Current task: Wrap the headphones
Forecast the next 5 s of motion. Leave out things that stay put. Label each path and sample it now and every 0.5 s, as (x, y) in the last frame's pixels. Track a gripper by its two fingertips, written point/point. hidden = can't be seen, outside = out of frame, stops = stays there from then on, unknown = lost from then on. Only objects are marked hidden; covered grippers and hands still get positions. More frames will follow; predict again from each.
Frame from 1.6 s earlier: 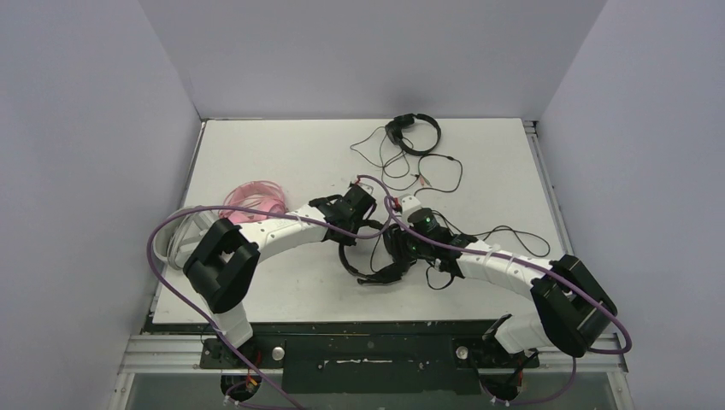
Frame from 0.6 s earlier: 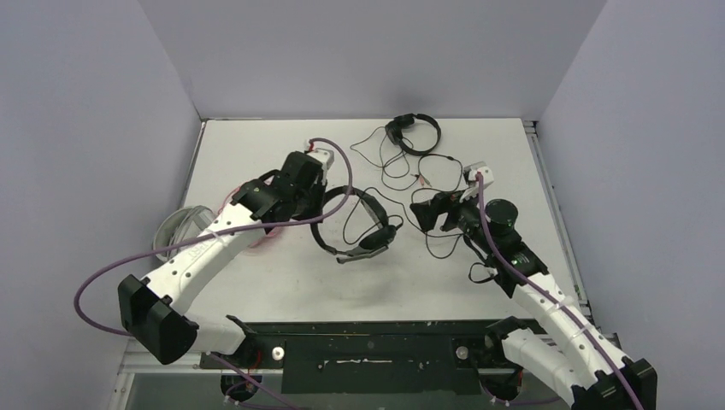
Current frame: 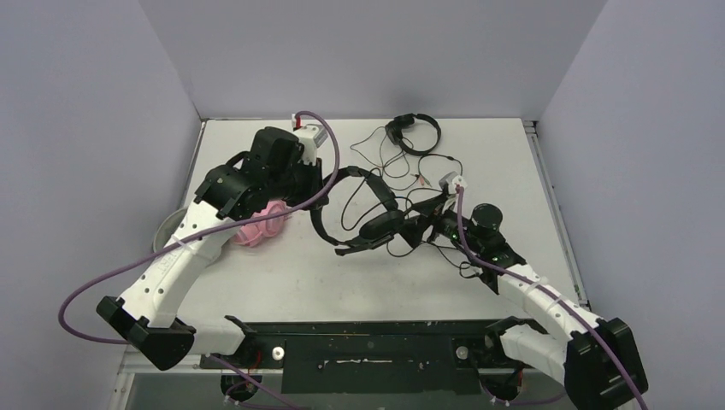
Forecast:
black headset with microphone: (356, 211) (340, 175) (324, 138) (300, 119) (302, 139) (324, 177) (350, 223) (365, 257) (365, 261) (353, 235) (337, 197)
robot's left gripper: (325, 199)/(328, 200) (329, 197)/(332, 197) (309, 152)/(312, 151) (265, 134)/(267, 132) (264, 145)/(267, 144) (295, 183)/(297, 183) (325, 216)/(327, 217) (352, 242)/(354, 243) (350, 233)/(352, 235) (332, 224)/(334, 225) (329, 201)/(331, 201)
robot's right gripper: (392, 223)/(411, 205) (371, 211)/(379, 201) (346, 262)/(347, 258) (330, 280)/(330, 278) (326, 256)/(326, 254) (336, 174)/(338, 172) (368, 133)/(369, 131) (391, 129)/(393, 128) (420, 160)/(422, 159) (434, 160)/(436, 160) (416, 192)/(417, 192)

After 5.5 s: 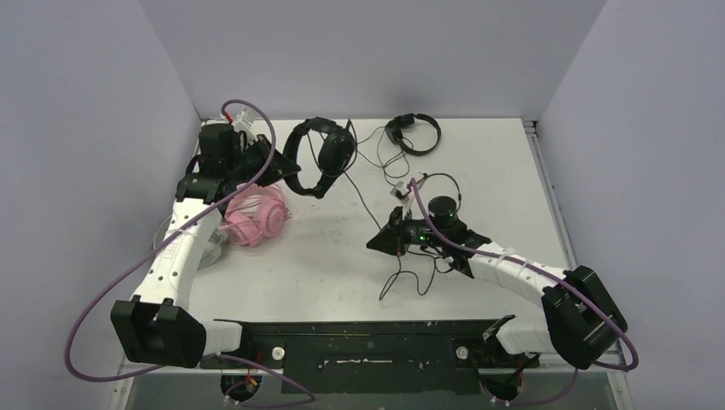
black headset with microphone: (319, 156) (312, 160) (314, 170) (330, 192) (342, 212) (345, 220) (354, 231) (364, 215) (364, 190) (362, 174) (362, 170)
robot's left gripper: (298, 169)/(300, 167) (274, 165)/(277, 163) (282, 169)/(285, 168) (295, 180)/(298, 181) (308, 187)/(311, 189) (316, 197)/(318, 198) (328, 208)/(330, 210) (336, 197)/(339, 198) (338, 184)/(340, 184) (332, 173)/(335, 173) (333, 172)/(335, 171)
robot's right gripper: (367, 244)/(368, 243) (341, 257)/(341, 255) (330, 238)/(331, 236) (346, 208)/(347, 206) (357, 210)/(358, 209) (374, 207)/(376, 205) (378, 209)/(382, 205) (388, 207)/(399, 200) (397, 211)/(413, 199) (387, 226)/(406, 208) (354, 202)/(375, 189)

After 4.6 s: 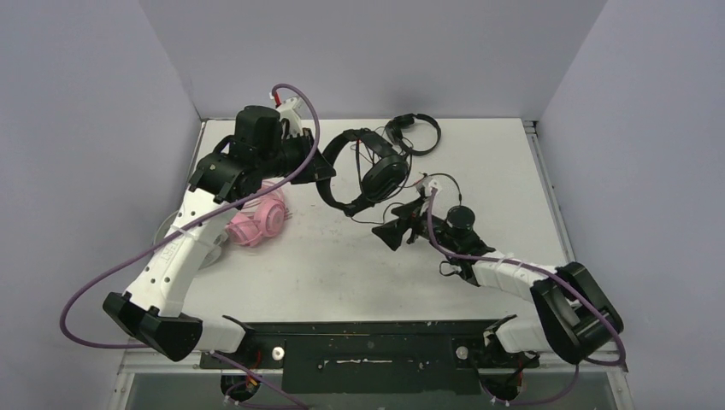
black headset with microphone: (362, 171) (362, 170) (340, 144) (317, 117) (317, 145) (324, 181) (338, 219) (348, 230) (366, 211) (376, 196) (374, 190)
robot's left gripper: (332, 172)/(335, 172) (333, 171)/(335, 171) (328, 161)/(331, 161) (283, 129)/(285, 128) (270, 139)/(272, 138) (288, 162)/(291, 163) (315, 189)/(317, 191) (328, 204)/(330, 207) (349, 201)/(351, 202) (345, 183)/(348, 184) (346, 181)/(349, 182)
robot's right gripper: (372, 228)/(391, 209) (350, 193)/(371, 183) (351, 196)/(352, 195) (341, 245)/(342, 244) (336, 258)/(337, 256) (338, 222)/(340, 220) (373, 201)/(375, 199) (386, 207)/(393, 202) (387, 202)/(398, 192) (390, 218)/(411, 202) (380, 218)/(402, 200)

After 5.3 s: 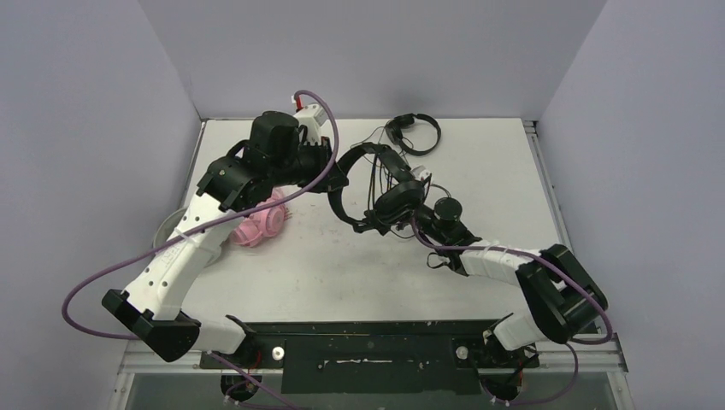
black headset with microphone: (374, 188) (357, 161) (323, 159) (309, 182) (306, 179) (304, 185) (323, 217) (334, 237) (352, 234) (358, 211) (355, 191)
robot's left gripper: (345, 181)/(347, 181) (328, 164)/(331, 163) (292, 163)/(294, 162) (273, 200)/(276, 199) (271, 188)/(274, 187) (267, 189)/(269, 188) (285, 199)/(288, 200) (308, 209)/(310, 211) (330, 217)/(332, 218) (327, 197)/(329, 198) (325, 181)/(327, 182)
robot's right gripper: (365, 211)/(386, 195) (359, 211)/(360, 210) (333, 252)/(334, 251) (315, 261)/(316, 259) (333, 279)/(334, 277) (337, 259)/(338, 257) (350, 209)/(351, 208) (365, 212)/(369, 208) (388, 211)/(398, 204) (411, 203)/(426, 195) (397, 229)/(421, 211)

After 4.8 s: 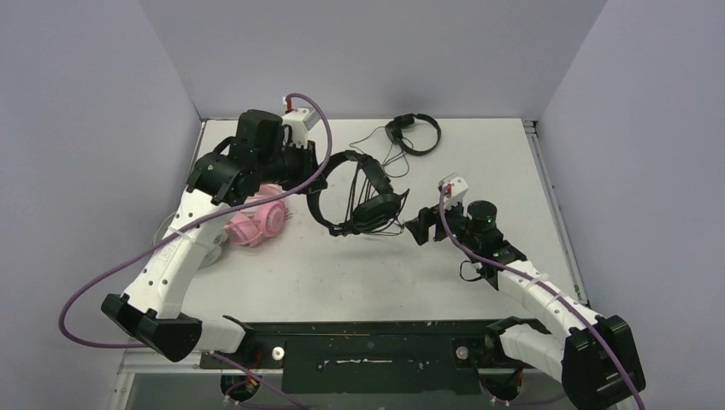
black headset with microphone: (355, 194) (355, 188) (356, 182) (357, 179) (358, 178) (353, 171) (333, 157) (315, 166) (310, 195) (331, 219) (346, 234)
robot's left gripper: (324, 184)/(327, 184) (326, 177)/(328, 177) (327, 174)/(330, 174) (328, 171)/(331, 172) (329, 171)/(332, 171) (328, 168)/(331, 168) (293, 156)/(296, 156) (273, 176)/(275, 175) (265, 189)/(268, 190) (301, 201)/(304, 202) (324, 217)/(326, 218)
robot's right gripper: (406, 223)/(429, 209) (379, 232)/(398, 212) (364, 225)/(380, 207) (360, 226)/(375, 207) (355, 231)/(364, 213) (359, 226)/(360, 224) (372, 255)/(372, 254) (324, 287)/(324, 285) (344, 240)/(345, 238) (378, 199)/(380, 197) (378, 213)/(380, 211)

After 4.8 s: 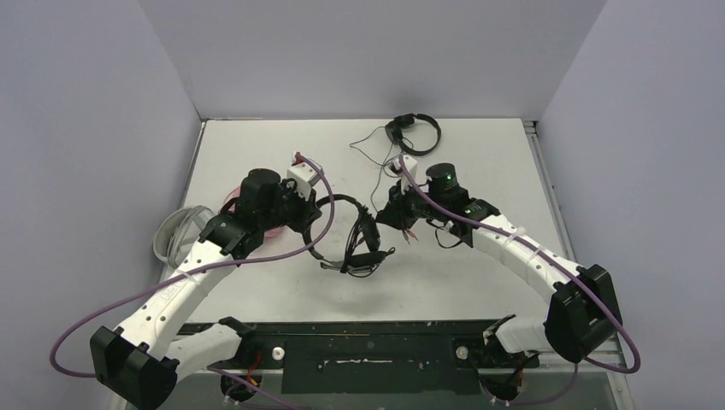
black headset with microphone: (343, 234) (351, 234) (358, 234) (360, 237) (350, 245) (343, 243) (338, 235) (334, 211) (321, 187) (314, 180) (313, 179)
robot's left gripper: (320, 211)/(322, 213) (328, 223)/(330, 225) (340, 224)/(343, 225) (341, 228)/(343, 228) (324, 249)/(326, 248) (311, 261)/(313, 260) (305, 246)/(307, 245) (304, 227)/(307, 225) (294, 208)/(296, 206) (280, 197)/(290, 188) (276, 181)/(305, 167)
robot's right gripper: (377, 218)/(379, 216) (380, 205)/(382, 203) (383, 206)/(388, 201) (384, 218)/(387, 216) (364, 248)/(366, 247) (354, 258)/(356, 259) (358, 258)/(362, 260) (373, 249)/(382, 251) (390, 249)/(403, 250) (394, 253)/(409, 254) (391, 232)/(421, 228)

